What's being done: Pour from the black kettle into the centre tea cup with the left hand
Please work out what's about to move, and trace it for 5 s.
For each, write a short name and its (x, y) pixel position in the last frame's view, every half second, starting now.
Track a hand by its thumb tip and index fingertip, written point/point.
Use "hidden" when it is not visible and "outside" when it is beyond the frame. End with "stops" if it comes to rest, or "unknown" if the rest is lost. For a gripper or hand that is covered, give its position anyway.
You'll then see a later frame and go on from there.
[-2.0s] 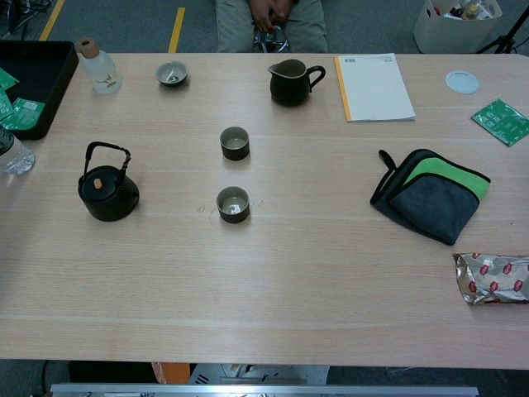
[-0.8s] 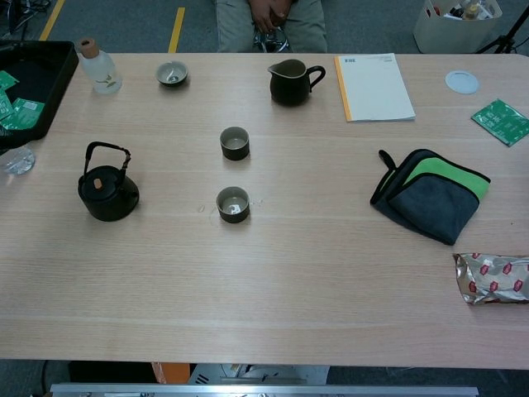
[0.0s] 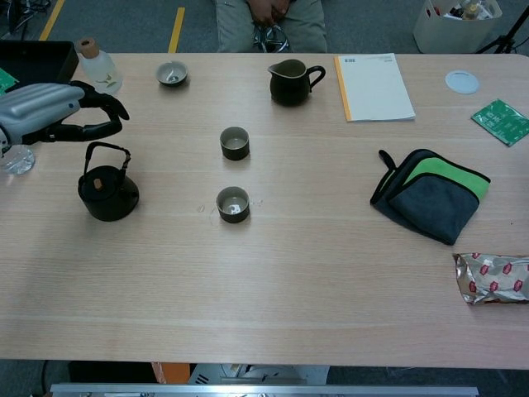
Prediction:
five-fingered robot hand: (121, 124)/(128, 118) (132, 136)/(129, 135) (136, 144)/(125, 146) (126, 143)/(112, 146) (96, 144)/(83, 146) (87, 164)/(74, 163) (103, 193)/(89, 183) (104, 204)/(90, 194) (104, 210)/(92, 201) (106, 214)/(95, 204) (110, 221)/(98, 203)
human hand on the right: (275, 8)/(274, 18) (275, 7)/(274, 17) (276, 9)/(274, 19) (277, 13)/(274, 24) (277, 13)/(274, 24) (276, 8)/(274, 18) (276, 8)/(275, 18) (277, 12)/(275, 22) (277, 14)/(275, 24) (277, 16)/(275, 26) (277, 19)/(276, 30)

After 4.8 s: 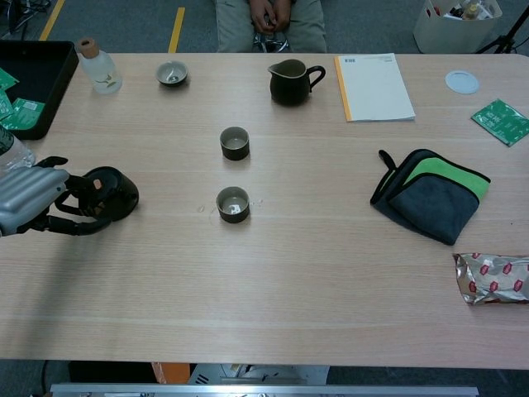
black kettle: (104, 194) (104, 194) (105, 198) (106, 202) (109, 205) (103, 181) (99, 174) (114, 169) (129, 164) (151, 166) (168, 164)
five-fingered robot hand: (111, 218)/(97, 203) (109, 229)/(101, 201) (114, 224)/(100, 201) (119, 214)/(99, 197) (124, 183)/(99, 177) (118, 154)/(92, 154) (115, 146)/(96, 147) (131, 145)/(112, 147) (151, 148)/(132, 149) (176, 154)/(158, 152) (196, 155)/(179, 152)

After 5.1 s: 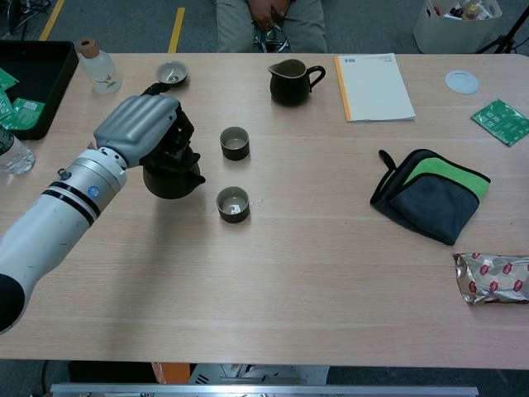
black kettle: (171, 164) (179, 157) (186, 157) (191, 162) (195, 164) (197, 163) (198, 162) (199, 161) (200, 159) (199, 161) (196, 164)
five-fingered robot hand: (199, 155)/(184, 152) (208, 149)/(193, 146) (216, 151)/(201, 149) (221, 158)/(208, 154) (226, 162)/(213, 157) (229, 163)/(217, 158) (230, 164)/(220, 159) (230, 166)/(221, 159) (231, 164)/(222, 157) (231, 163)/(221, 157) (224, 157)/(210, 152)

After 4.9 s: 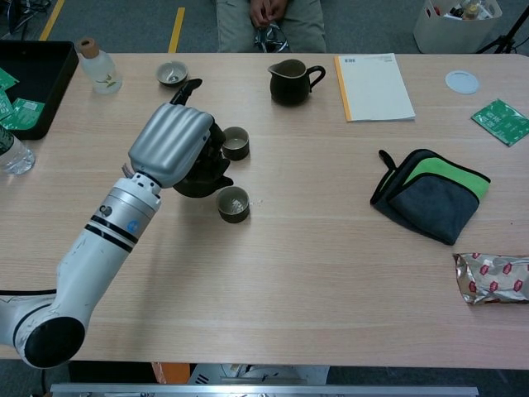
black kettle: (200, 165) (179, 160) (150, 169) (145, 176) stops
five-fingered robot hand: (229, 160)/(217, 155) (204, 145)/(184, 143) (169, 152)/(150, 151) (163, 160)/(145, 156) (162, 163)/(145, 158) (161, 163)/(146, 158) (162, 156)/(148, 156) (161, 139)/(152, 139) (141, 121)/(137, 108) (69, 139)/(68, 108) (17, 158)/(14, 127)
human hand on the left: (270, 14)/(267, 26) (275, 14)/(272, 28) (275, 14)/(272, 28) (274, 14)/(269, 26) (272, 13)/(267, 25) (270, 14)/(266, 25) (270, 16)/(267, 27) (272, 17)/(269, 28) (272, 14)/(269, 25) (280, 17)/(279, 29) (285, 22)/(284, 36)
human hand on the right: (274, 12)/(272, 22) (276, 10)/(276, 19) (276, 10)/(276, 19) (276, 11)/(275, 20) (275, 12)/(274, 22) (275, 12)/(272, 22) (275, 13)/(273, 23) (276, 13)/(274, 24) (275, 12)/(274, 22) (282, 11)/(283, 21) (283, 14)/(282, 26)

